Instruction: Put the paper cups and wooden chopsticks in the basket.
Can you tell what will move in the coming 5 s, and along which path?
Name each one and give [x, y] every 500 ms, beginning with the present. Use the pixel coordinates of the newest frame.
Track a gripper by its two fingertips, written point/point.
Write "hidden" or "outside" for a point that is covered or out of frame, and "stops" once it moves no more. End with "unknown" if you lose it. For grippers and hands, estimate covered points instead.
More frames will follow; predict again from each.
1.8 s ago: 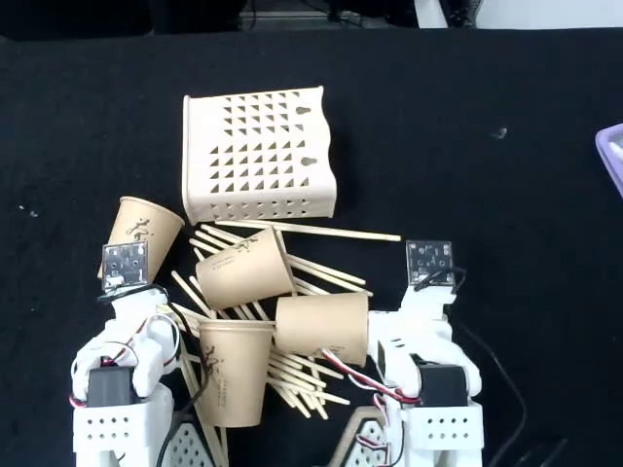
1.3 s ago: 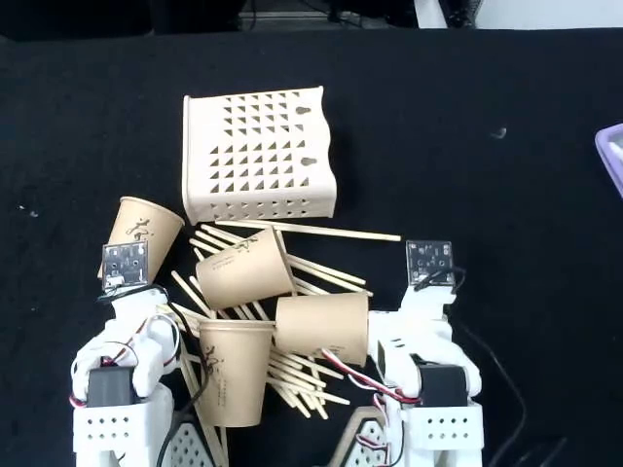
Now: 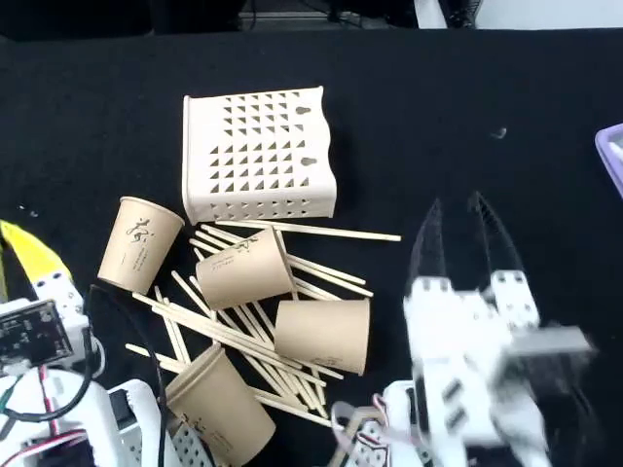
beige perforated basket: [258, 156] [258, 156] [258, 156] [258, 156] [251, 154] [216, 146] [181, 137] [161, 132] [162, 132] [163, 132] [198, 123]
left gripper: [1, 222]/[0, 237] [132, 167]/[88, 173] [171, 145]/[129, 155] [187, 131]/[159, 150] [191, 120]/[174, 144] [149, 114]/[130, 137] [107, 108]/[87, 129] [103, 112]/[79, 132] [155, 129]/[127, 152] [170, 138]/[152, 155] [187, 134]/[177, 144]
right gripper: [437, 199]/[476, 193] [379, 147]/[414, 141] [363, 148]/[394, 144] [358, 162]/[386, 160] [354, 173]/[380, 173] stops

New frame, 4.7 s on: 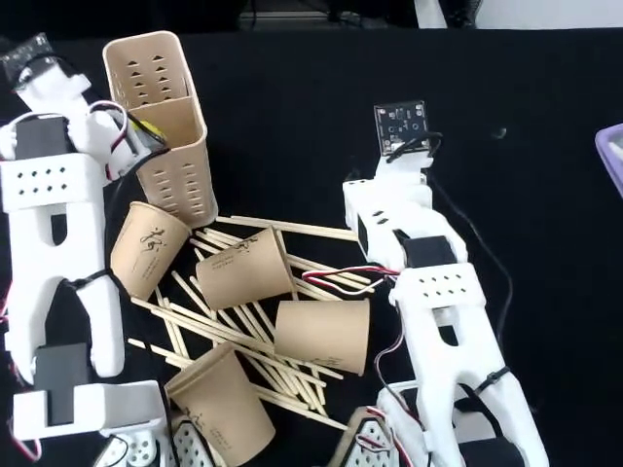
beige perforated basket: [163, 132] [221, 117] [215, 115] [209, 113] [211, 121] [219, 136] [226, 152] [243, 145] stops
left gripper: [165, 139]/[156, 152] [201, 131]/[191, 138] [199, 124]/[189, 133] [198, 117]/[188, 128] [196, 109]/[185, 122] [194, 102]/[182, 114] [191, 95]/[179, 107] [206, 92]/[194, 104] [179, 89]/[162, 107] [151, 105]/[126, 130] [156, 193]/[125, 216]
right gripper: [354, 173]/[380, 173] [354, 174]/[380, 174] [354, 175]/[380, 175] [354, 175]/[380, 175] [354, 175]/[380, 175] [354, 175]/[380, 175] [354, 175]/[380, 175] [379, 170]/[405, 172] stops

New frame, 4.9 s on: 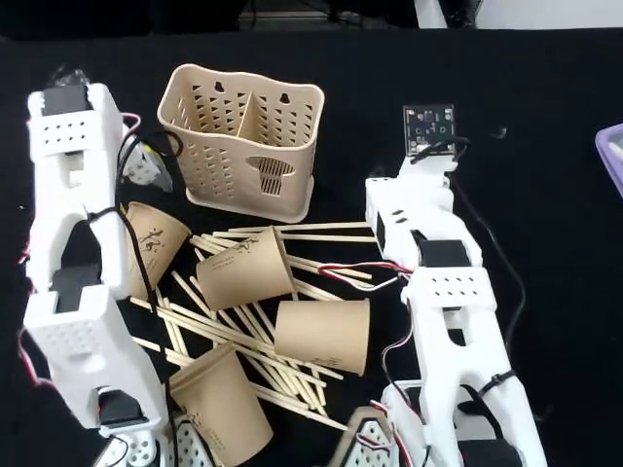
brown paper cup: [146, 250] [153, 263] [142, 245] [190, 192] [238, 138] [276, 101] [275, 130] [276, 131] [276, 131] [278, 120] [278, 118]
brown paper cup: [247, 270] [247, 270] [260, 264] stops
left gripper: [159, 185]/[124, 212] [144, 226]/[132, 230] [117, 214]/[107, 218] [168, 167]/[157, 172] [219, 120]/[207, 126] [244, 79]/[230, 87] [164, 62]/[141, 76] [198, 86]/[170, 101] [201, 98]/[179, 109] [197, 106]/[185, 115] [184, 88]/[159, 106]

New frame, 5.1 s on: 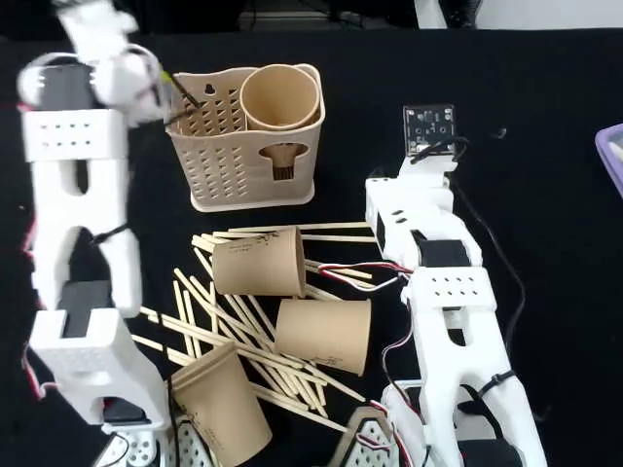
brown paper cup: [260, 264] [260, 265] [260, 266] [259, 267] [239, 261] [242, 265] [260, 259] [281, 234] [310, 149] [293, 106] [281, 88]
left gripper: [181, 83]/[152, 103] [147, 154]/[126, 168] [113, 226]/[99, 233] [119, 238]/[111, 243] [130, 237]/[123, 242] [137, 240]/[129, 245] [135, 237]/[127, 241] stops
right gripper: [378, 170]/[403, 172] [325, 208]/[350, 203] [272, 245]/[298, 233] [267, 247]/[295, 235] [263, 245]/[282, 235] [265, 239]/[278, 232] [272, 241]/[282, 235] [276, 236]/[285, 229] [297, 170]/[306, 164] [275, 125]/[284, 117] [273, 113]/[286, 104]

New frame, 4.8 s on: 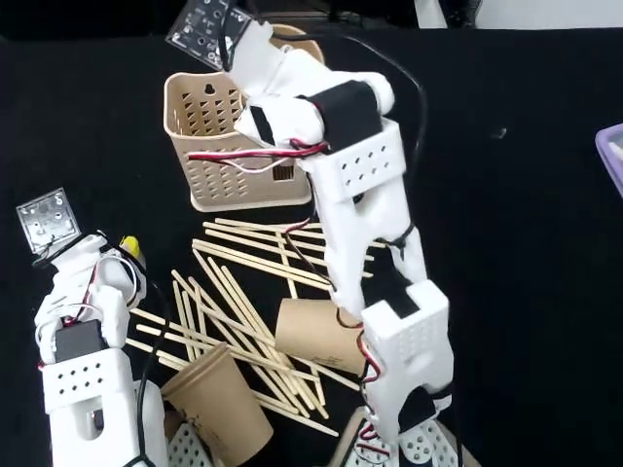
brown paper cup: [282, 80] [280, 99] [278, 111] stops
brown paper cup: [324, 335] [324, 335] [324, 335] [325, 336] [325, 333] [320, 322] [303, 323] [289, 314] [285, 245] [274, 105] [280, 77]
right gripper: [261, 97]/[271, 90] [291, 137]/[308, 125] [315, 191]/[334, 174] [329, 267]/[341, 244] [344, 325]/[350, 300] [344, 318]/[349, 299] [324, 318]/[329, 306] [307, 314]/[314, 304] [304, 240]/[314, 233] [304, 77]/[315, 73] [307, 57]/[319, 53]

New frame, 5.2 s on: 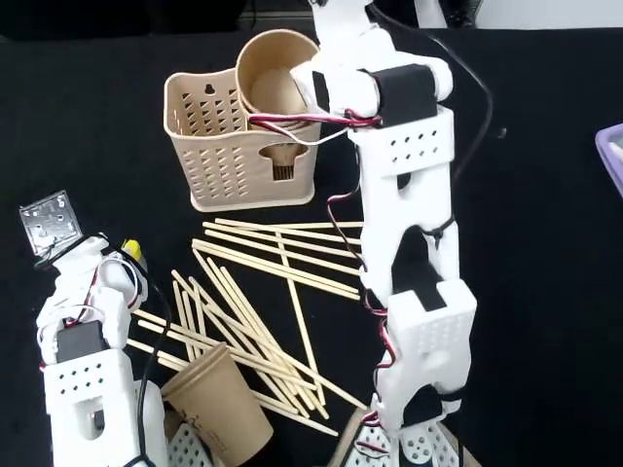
brown paper cup: [280, 84] [278, 104] stops
nested brown paper cups: [218, 404] [218, 404] [218, 404] [219, 403] [221, 403] [222, 402] [224, 402] [232, 414] [236, 424] [239, 430] [241, 434]
left gripper: [133, 242]/[126, 247] [133, 242]/[126, 247] [133, 242]/[126, 247] [154, 252]/[144, 256] [173, 268]/[162, 269] [191, 288]/[179, 285] [208, 313]/[193, 301] [236, 358]/[212, 336] [249, 369]/[224, 344] [255, 380]/[234, 355] [259, 395]/[244, 368]
right gripper: [306, 66]/[318, 61] [303, 66]/[324, 58] [320, 80]/[349, 71] [373, 174]/[400, 170] [393, 220]/[418, 218] [390, 236]/[415, 234] [388, 245]/[413, 243] [388, 245]/[413, 243] [388, 244]/[413, 242] [403, 242]/[427, 242] [422, 240]/[446, 242]

